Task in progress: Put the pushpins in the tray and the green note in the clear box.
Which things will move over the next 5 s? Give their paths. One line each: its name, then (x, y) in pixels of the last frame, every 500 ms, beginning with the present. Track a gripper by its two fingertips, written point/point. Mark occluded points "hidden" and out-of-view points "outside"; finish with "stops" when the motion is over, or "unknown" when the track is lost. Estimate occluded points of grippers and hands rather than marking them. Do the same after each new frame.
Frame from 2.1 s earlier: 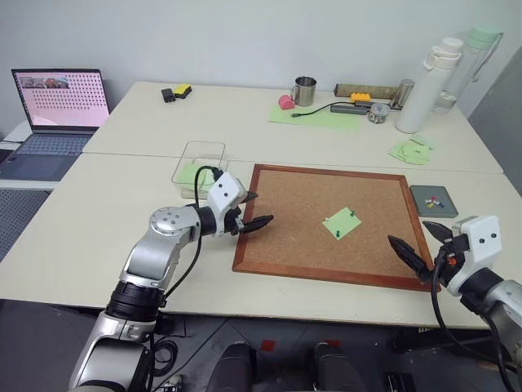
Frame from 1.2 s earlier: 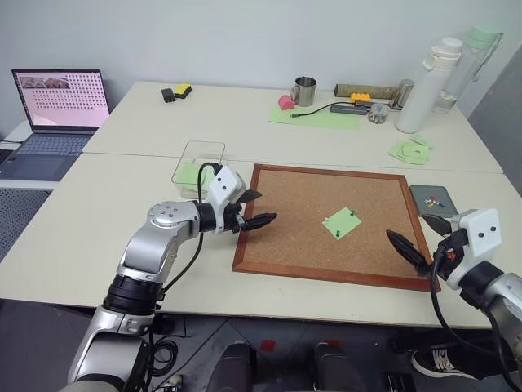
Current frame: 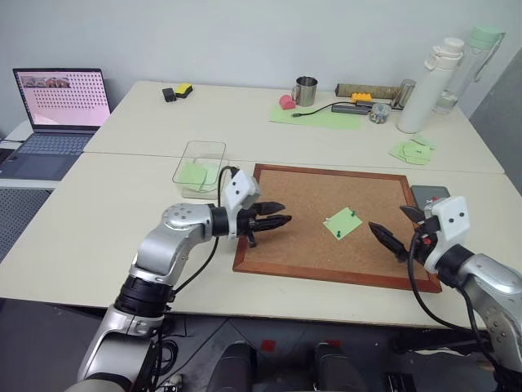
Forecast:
green pushpin: (352, 214) (352, 214) (352, 214) (352, 214) (351, 212) hidden hidden hidden (414, 192) stops
left gripper: (285, 207)/(292, 217) (300, 220)/(302, 223) (304, 236)/(306, 238) (303, 236)/(304, 238) (303, 236)/(305, 238) (305, 236)/(307, 238) (306, 236)/(307, 238) (304, 236)/(306, 238) (301, 236)/(303, 238) stops
right gripper: (369, 222)/(400, 207) (349, 217)/(378, 203) (337, 215)/(362, 205) (340, 214)/(352, 209) (348, 211)/(351, 208) (361, 199)/(364, 197) (388, 187)/(390, 184) (427, 191)/(431, 189) (424, 185)/(435, 184) (379, 207)/(390, 202) (334, 228)/(346, 220)

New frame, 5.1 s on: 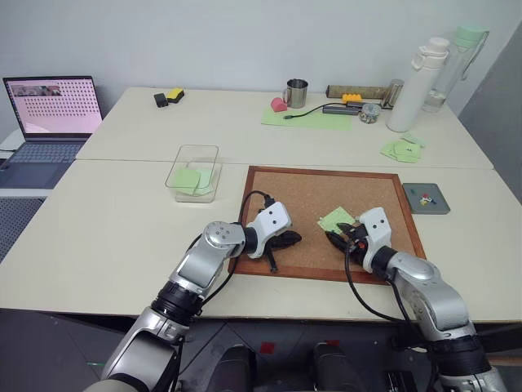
green note: (338, 222) (338, 223) (337, 223) (335, 223) (334, 223) (334, 223) (335, 223) (339, 217) (346, 209) (337, 217) (323, 246)
green pushpin: (334, 233) hidden hidden hidden (415, 196) (415, 196) (415, 196) (416, 196) stops
left gripper: (299, 236)/(301, 238) (300, 236)/(301, 238) (300, 236)/(301, 238) (297, 236)/(299, 239) (295, 237)/(297, 239) (295, 237)/(297, 239) (295, 237)/(297, 239) (294, 234)/(296, 237) (293, 218)/(299, 223) (307, 203)/(319, 209) (317, 213)/(328, 219)
right gripper: (325, 232)/(337, 224) (329, 218)/(334, 214) (369, 197)/(372, 195) (421, 184)/(427, 182) (407, 189)/(418, 186) (354, 208)/(365, 202) (312, 222)/(321, 215) (314, 215)/(317, 212) (319, 211)/(321, 207) (312, 234)/(314, 230) (303, 246)/(303, 241)

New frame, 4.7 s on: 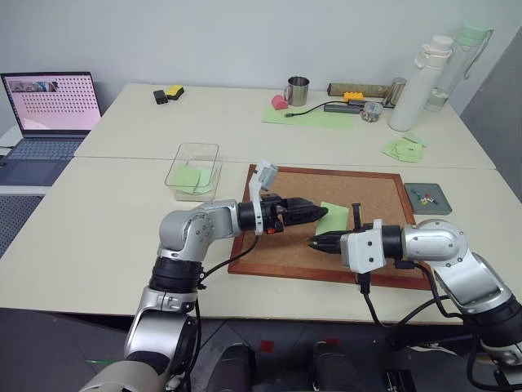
green note: (331, 222) (318, 261) (306, 253) (310, 234) (312, 217) (303, 219) (301, 213) (290, 207) (327, 200) (336, 212) (327, 198)
white pushpin: hidden hidden (308, 236) (314, 216) (317, 196) (306, 198) (309, 195) (314, 192) hidden hidden (427, 200)
left gripper: (315, 205)/(328, 211) (319, 218)/(328, 224) (300, 200)/(307, 202) (294, 205)/(303, 213) (296, 210)/(308, 227) (310, 205)/(325, 219) (312, 212)/(321, 214) (299, 205)/(304, 207) (334, 207)/(338, 209) (344, 216)/(347, 219) (336, 200)/(339, 203)
right gripper: (308, 244)/(308, 239) (299, 247)/(300, 242) (303, 240)/(304, 235) (310, 219)/(310, 214) (313, 199)/(313, 193) (302, 200)/(302, 194) (304, 197)/(305, 191) (308, 194)/(309, 189) (439, 165)/(443, 163) (430, 186)/(435, 184) (421, 183)/(427, 180)

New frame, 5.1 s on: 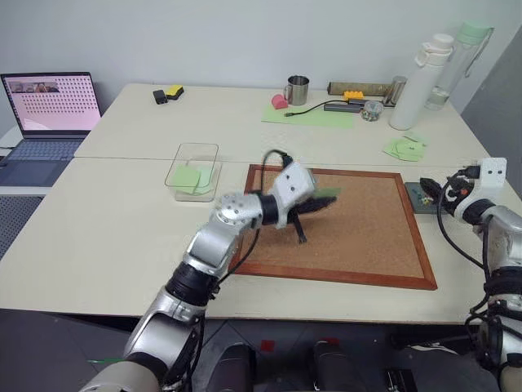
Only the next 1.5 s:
green note: (324, 194) (200, 142) (202, 173) hidden
left gripper: (334, 196)/(337, 198) (203, 145)/(209, 146) (193, 147)/(212, 153) (241, 163)/(254, 176)
right gripper: (419, 181)/(425, 178) (325, 188)/(344, 164) (322, 201)/(341, 178) (348, 212)/(369, 189)

